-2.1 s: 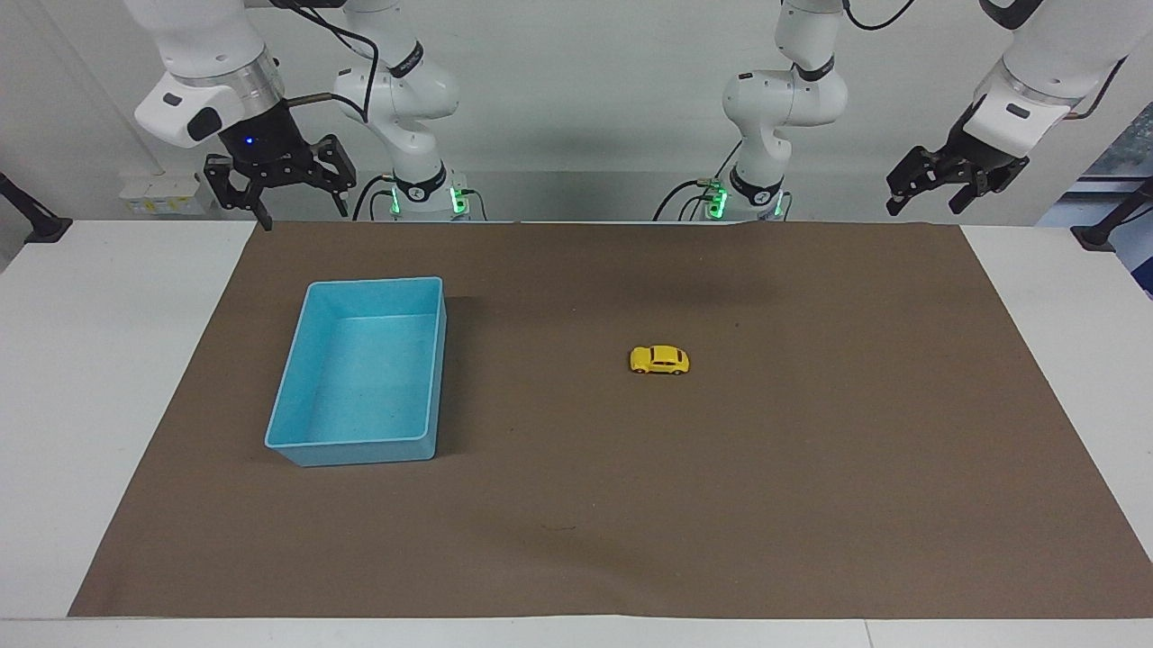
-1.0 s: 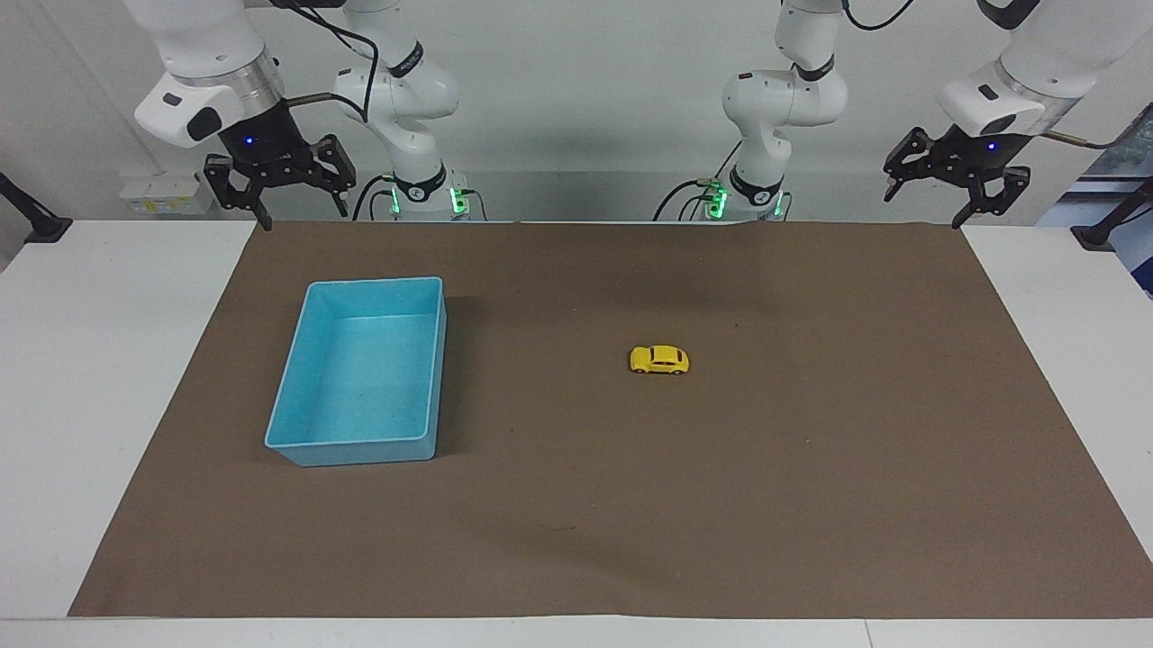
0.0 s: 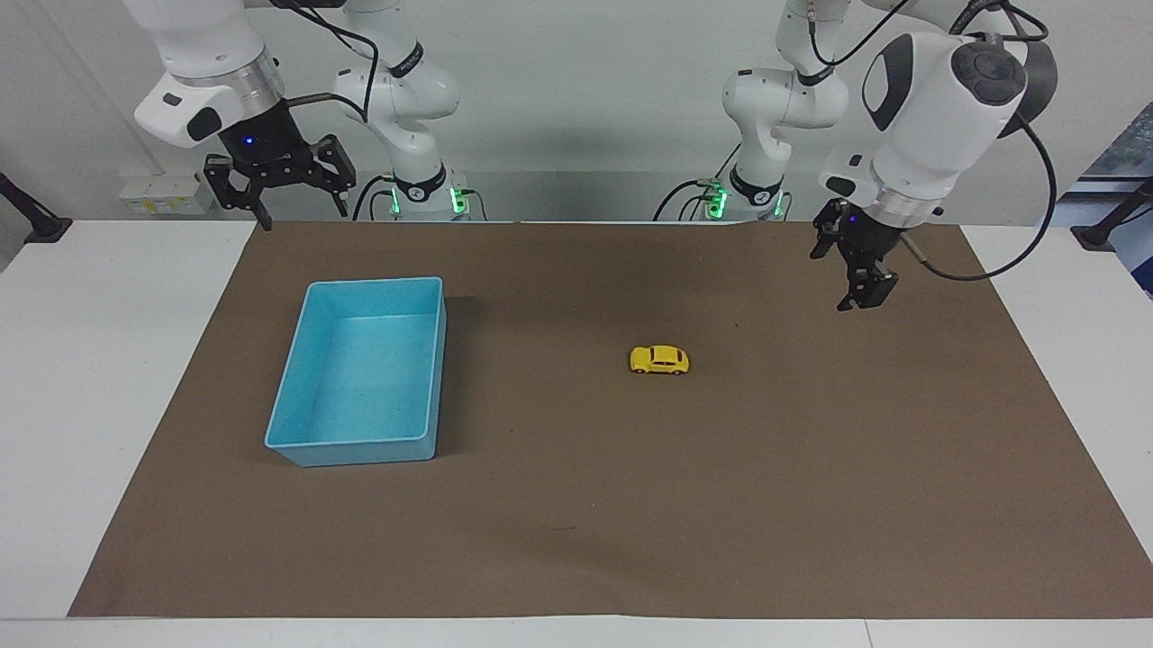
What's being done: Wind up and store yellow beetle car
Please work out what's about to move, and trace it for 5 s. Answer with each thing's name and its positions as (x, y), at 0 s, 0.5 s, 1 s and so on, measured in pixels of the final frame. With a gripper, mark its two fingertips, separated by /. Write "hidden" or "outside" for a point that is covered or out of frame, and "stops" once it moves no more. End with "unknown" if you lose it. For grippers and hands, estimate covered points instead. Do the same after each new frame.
yellow beetle toy car: (659, 360) (659, 360) (659, 360) (659, 360) (659, 360) (658, 359) (667, 360) (696, 362) (734, 365) (730, 365) (667, 364)
robot's left gripper: (820, 258)/(847, 305) (756, 300)/(771, 344) (686, 330)/(693, 370) (662, 334)/(669, 372) (655, 340)/(662, 376) (648, 348)/(650, 365) (654, 350)/(658, 367) (686, 352)/(691, 370) (727, 355)/(732, 372) (753, 341)/(762, 370) (783, 334)/(811, 376)

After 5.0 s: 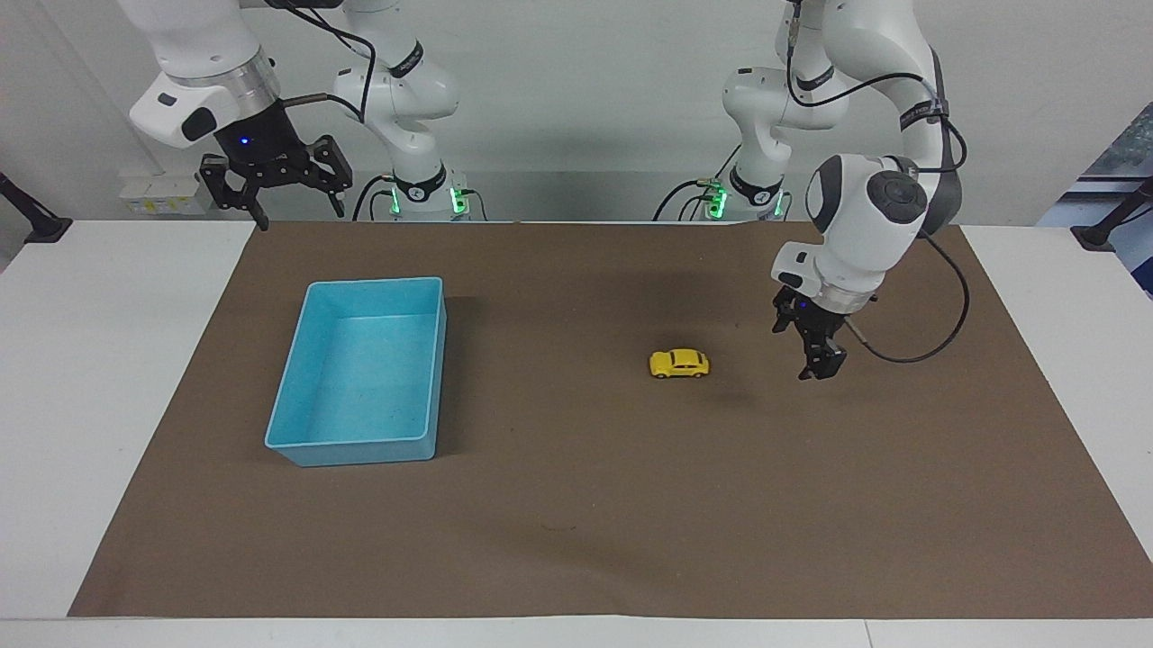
yellow beetle toy car: (679, 364) (472, 373) stops
robot's left gripper: (781, 334)/(807, 376) (829, 341)/(887, 370) (863, 308)/(928, 322) (881, 260)/(943, 263) (881, 249)/(941, 249) (878, 242)/(938, 242) stops
robot's right gripper: (268, 224)/(338, 212) (270, 224)/(341, 212) (295, 225)/(364, 209) (327, 229)/(390, 200) (373, 239)/(414, 198) (422, 269)/(445, 224) (440, 306)/(451, 261) (462, 340)/(468, 296) (468, 359)/(472, 317) (470, 379)/(475, 338) (476, 389)/(478, 364)

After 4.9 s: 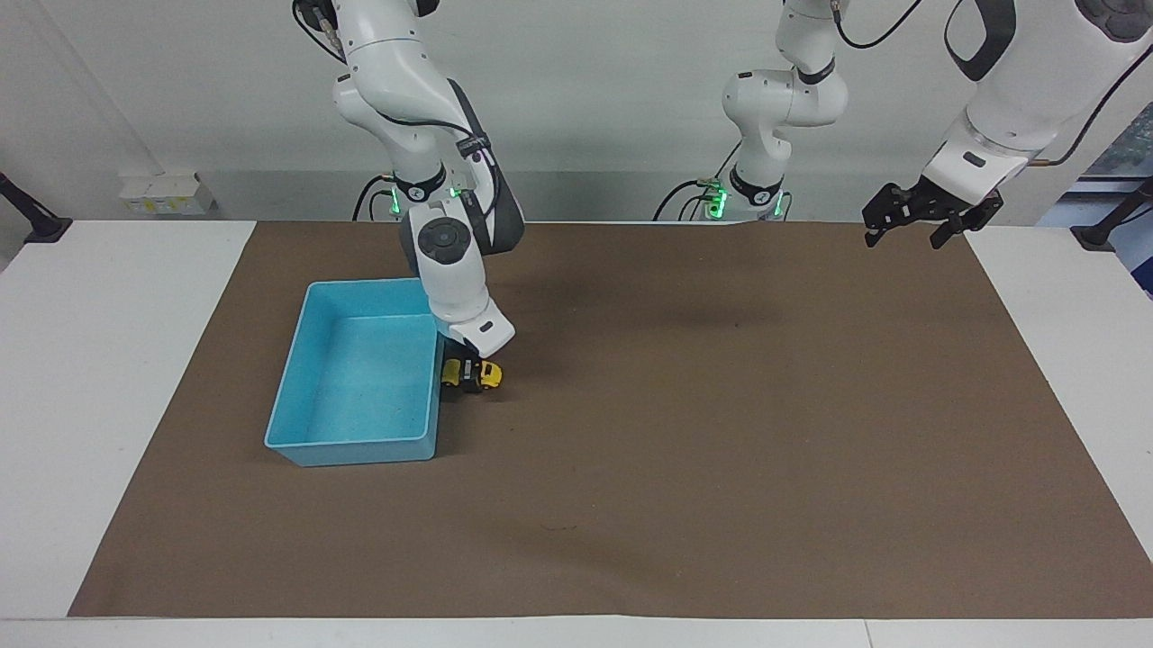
yellow beetle toy car: (472, 373) (474, 374) (490, 368) (475, 355) (434, 348) (386, 355) (377, 359) (384, 362) stops
robot's right gripper: (476, 392)/(479, 359) (478, 388)/(480, 367) (495, 383)/(497, 361) (485, 365)/(488, 342) (438, 364)/(442, 340) (388, 369)/(392, 345) (380, 371)/(386, 348) (388, 375)/(393, 352) (392, 375)/(396, 353) (386, 383)/(394, 343) (374, 385)/(394, 341)

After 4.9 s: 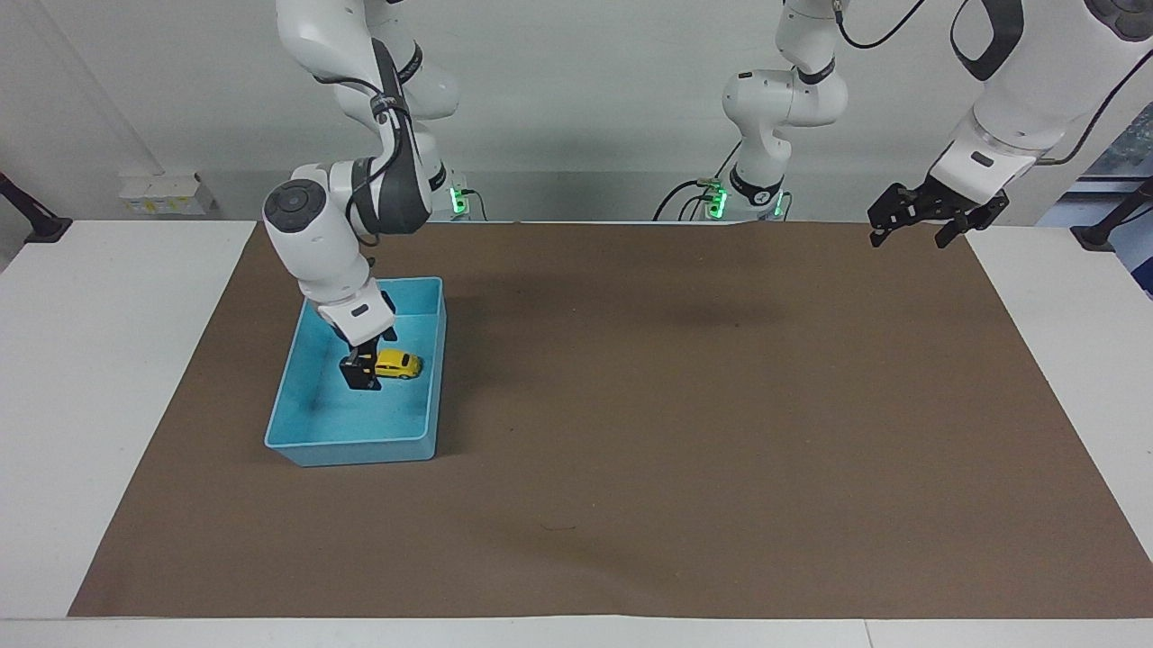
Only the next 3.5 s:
robot's right gripper: (375, 386)/(391, 342) (368, 387)/(397, 342) (318, 342)/(370, 302) (293, 259)/(360, 236) (285, 223)/(356, 215) (282, 218)/(352, 214) (281, 223)/(350, 222) (284, 224)/(352, 223)

